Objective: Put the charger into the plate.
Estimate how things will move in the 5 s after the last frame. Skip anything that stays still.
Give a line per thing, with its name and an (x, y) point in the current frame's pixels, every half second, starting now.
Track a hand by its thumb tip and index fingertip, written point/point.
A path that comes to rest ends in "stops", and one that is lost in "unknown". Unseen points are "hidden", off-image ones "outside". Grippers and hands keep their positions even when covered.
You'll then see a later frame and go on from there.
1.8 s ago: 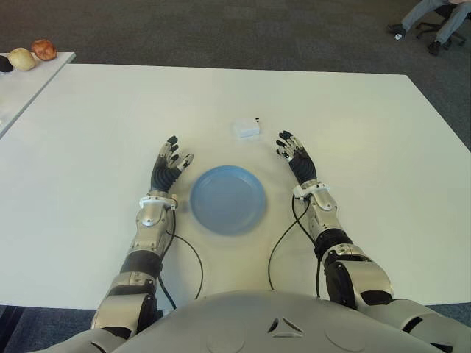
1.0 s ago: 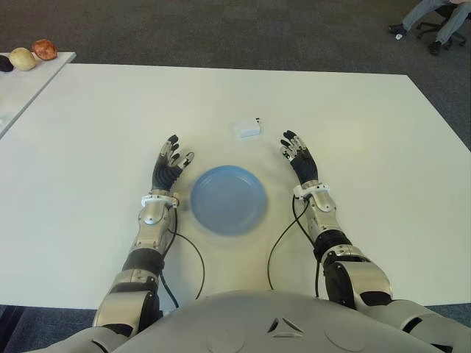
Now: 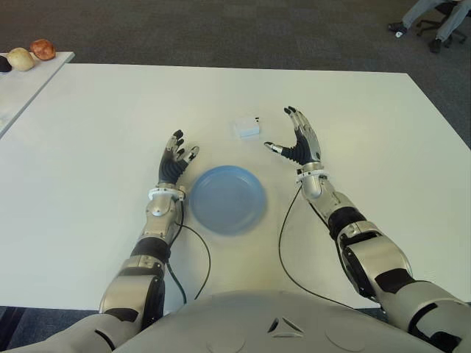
left robot hand: (197, 147)/(180, 131) (198, 147)/(181, 130) (199, 146)/(182, 130) (199, 146)/(182, 130) (199, 147)/(182, 131) (199, 148)/(183, 131) (199, 152)/(182, 134) (197, 156)/(181, 137) (195, 160)/(180, 141) stops
right robot hand: (265, 143)/(285, 109) (260, 139)/(274, 102) (255, 136)/(261, 97) (251, 140)/(249, 102) (247, 146)/(242, 110) (238, 147)/(231, 112) (232, 150)/(226, 117) (227, 154)/(222, 122) (224, 152)/(224, 122) (227, 149)/(229, 120) (231, 148)/(233, 119)

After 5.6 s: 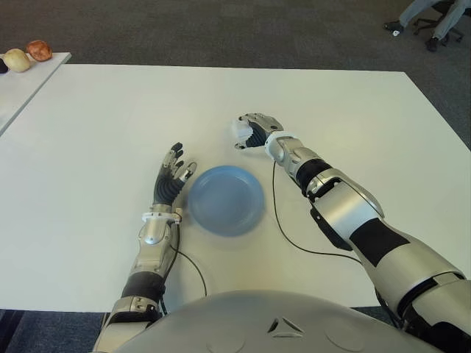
white charger: (247, 127) (247, 127) (247, 127) (247, 127) (248, 128) (255, 129) (271, 135) (283, 147) (286, 152) stops
right robot hand: (235, 146)/(239, 118) (239, 149)/(241, 121) (242, 151)/(243, 124) (244, 153)/(245, 126) (246, 153)/(246, 126) (258, 155)/(254, 128) (284, 161)/(272, 135) (306, 173)/(287, 143) (316, 180)/(294, 147) (320, 185)/(297, 151) (314, 183)/(296, 145)

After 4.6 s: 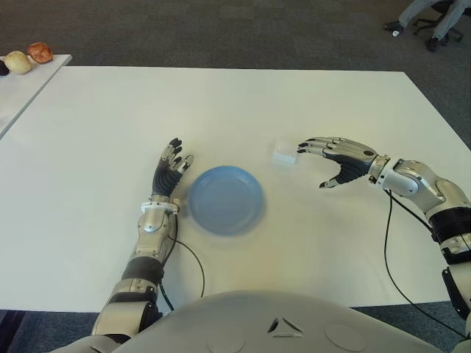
right robot hand: (320, 186)/(297, 152) (313, 182)/(296, 143) (285, 167)/(280, 129) (268, 155)/(269, 122) (258, 153)/(262, 122) (256, 156)/(261, 130) (263, 157)/(267, 134) (268, 157)/(272, 135) (277, 157)/(281, 134) stops

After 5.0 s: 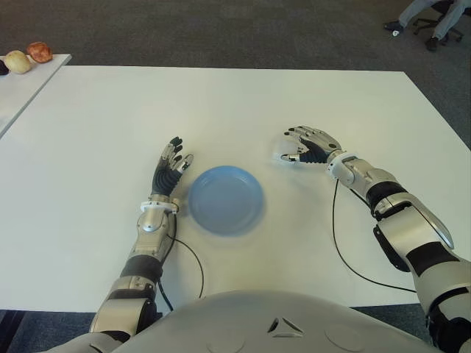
right robot hand: (281, 157)/(284, 133) (282, 161)/(285, 136) (282, 163)/(285, 138) (280, 164)/(284, 139) (278, 165)/(283, 141) (277, 168)/(283, 143) (278, 168)/(283, 143) (278, 168)/(284, 143) (279, 169)/(285, 143) (280, 169)/(288, 143) (281, 169)/(290, 143)

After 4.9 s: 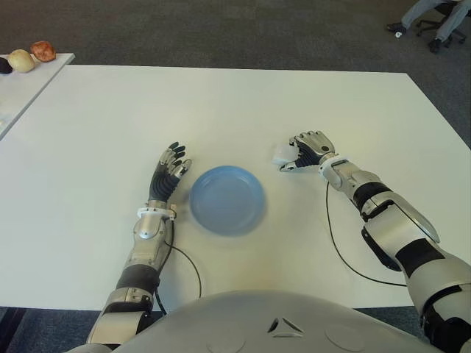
white charger: (286, 156) (287, 155) (287, 148) (277, 132) (262, 126) (248, 138) (239, 158) (235, 174) (233, 179) (229, 188) (228, 186)
right robot hand: (280, 169)/(290, 143) (281, 170)/(290, 143) (283, 164)/(290, 135) (275, 151)/(279, 117) (260, 148)/(263, 107) (247, 162)/(247, 118) (241, 181)/(238, 139) (238, 194)/(233, 154) (236, 199)/(232, 161) (237, 202)/(222, 162) (231, 199)/(215, 153)

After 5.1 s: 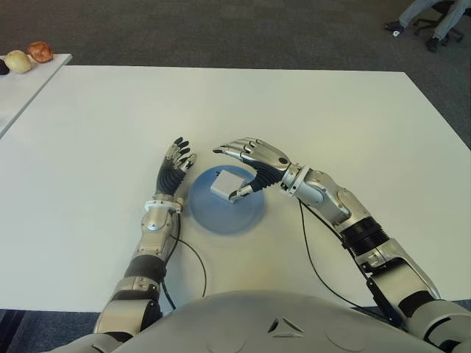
right robot hand: (230, 198)/(213, 151) (230, 190)/(213, 145) (233, 173)/(220, 130) (237, 132)/(237, 90) (247, 120)/(258, 89) (254, 126)/(267, 101) (260, 135)/(271, 114) (266, 143)/(276, 126) (265, 144)/(274, 127) stops

